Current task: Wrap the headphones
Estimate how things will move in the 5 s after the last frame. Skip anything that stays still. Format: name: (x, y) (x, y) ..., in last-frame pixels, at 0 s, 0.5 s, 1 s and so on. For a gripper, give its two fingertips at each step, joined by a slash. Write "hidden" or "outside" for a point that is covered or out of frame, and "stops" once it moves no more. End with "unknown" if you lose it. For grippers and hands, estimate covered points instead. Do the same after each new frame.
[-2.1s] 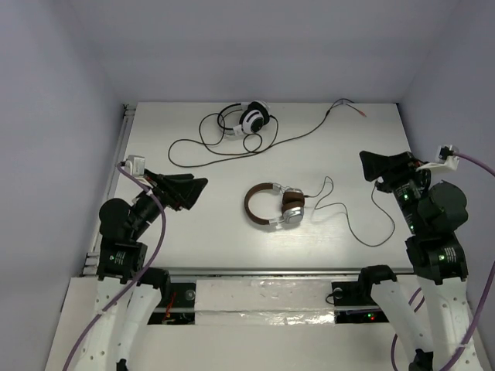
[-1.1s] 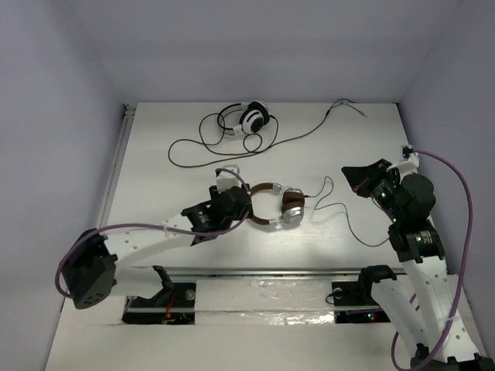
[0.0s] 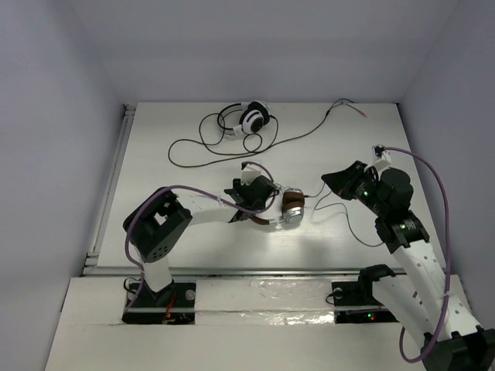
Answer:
brown and silver headphones: (276, 204) (263, 189) (238, 150) (239, 143) (243, 129) (240, 130) (226, 149) (235, 153) (247, 151) (258, 149) (263, 191)
robot's left gripper: (244, 199)/(255, 199) (234, 192)/(234, 192) (202, 146)/(202, 146) (203, 136)/(203, 136) (209, 115)/(209, 115) (203, 129)/(203, 129) (182, 151)/(182, 151) (211, 149)/(211, 149) (215, 144)/(215, 144) (225, 153)/(225, 153) (227, 187)/(227, 187)
robot's right gripper: (323, 175)/(325, 175) (317, 176)/(322, 177) (297, 168)/(311, 167) (294, 176)/(306, 176) (292, 189)/(298, 189) (289, 196)/(289, 196) (289, 167)/(289, 167) (272, 193)/(272, 193) (244, 221)/(244, 221) (220, 239)/(220, 239) (252, 201)/(252, 201)

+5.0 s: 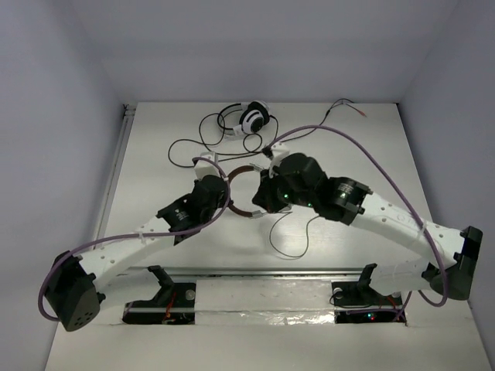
brown and silver headphones: (263, 191) (267, 209) (273, 210) (278, 226) (275, 227) (268, 222) (267, 209) (268, 196) (270, 193) (275, 181) (266, 145)
robot's left gripper: (227, 187)/(227, 187) (239, 205)/(239, 205) (246, 191)/(246, 191) (251, 207)/(251, 207) (249, 207)/(249, 207) (239, 206)/(239, 206) (235, 194)/(235, 194) (234, 177)/(234, 177) (234, 173)/(234, 173) (241, 163)/(241, 163) (232, 133)/(232, 133)
robot's right gripper: (252, 201)/(252, 201) (260, 187)/(260, 187) (262, 214)/(262, 214) (248, 206)/(249, 206) (258, 190)/(263, 187) (279, 175)/(294, 172) (305, 177)/(306, 177) (275, 193)/(287, 187) (263, 196)/(274, 192) (260, 213)/(265, 212) (252, 229)/(252, 229)

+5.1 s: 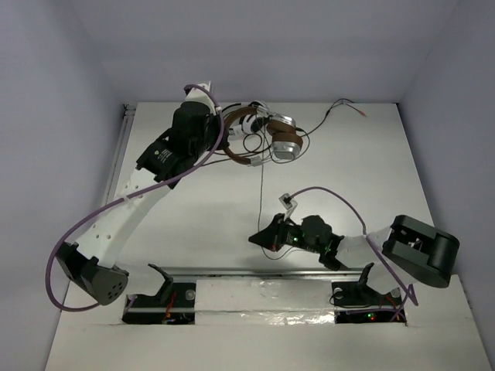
brown and silver headphones: (264, 137) (252, 155) (255, 201) (262, 227) (265, 227) (269, 220) (274, 206) (277, 195) (280, 185) (282, 171) (282, 174)
robot's left gripper: (228, 132)/(228, 132) (215, 155)/(215, 155) (219, 196)/(219, 196) (233, 216)/(233, 216) (236, 212)/(236, 212) (236, 199)/(236, 199) (243, 177)/(243, 177) (248, 174)/(248, 174) (247, 156)/(247, 156) stops
robot's right gripper: (250, 236)/(250, 236) (245, 256)/(245, 256) (265, 231)/(265, 231) (279, 202)/(279, 202) (297, 189)/(297, 189) (288, 199)/(292, 198) (276, 201)/(283, 199) (277, 194)/(286, 193) (287, 200)/(293, 200) (292, 204)/(300, 202) (282, 202)/(293, 199)

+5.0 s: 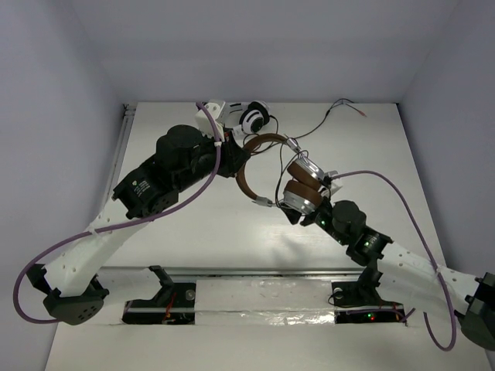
brown and silver headphones: (282, 174) (282, 172) (296, 131) (289, 145) (287, 182) (285, 213) (287, 216) (289, 223) (289, 222) (281, 214) (278, 213)
robot's left gripper: (248, 153)/(248, 153) (248, 150)/(248, 150) (259, 123)/(259, 123) (252, 136)/(252, 136) (242, 193)/(242, 193) (252, 208)/(252, 208) (254, 210)/(254, 210) (255, 215)/(255, 215) (255, 215)/(255, 215) (249, 206)/(249, 206) (243, 196)/(252, 196)
robot's right gripper: (282, 202)/(293, 199) (282, 197)/(283, 197) (285, 210)/(285, 210) (273, 229)/(273, 229) (274, 208)/(274, 208) (284, 182)/(284, 182) (283, 179)/(286, 181) (280, 169)/(287, 173) (282, 160)/(301, 169) (311, 163)/(333, 174) (347, 157)/(368, 168)

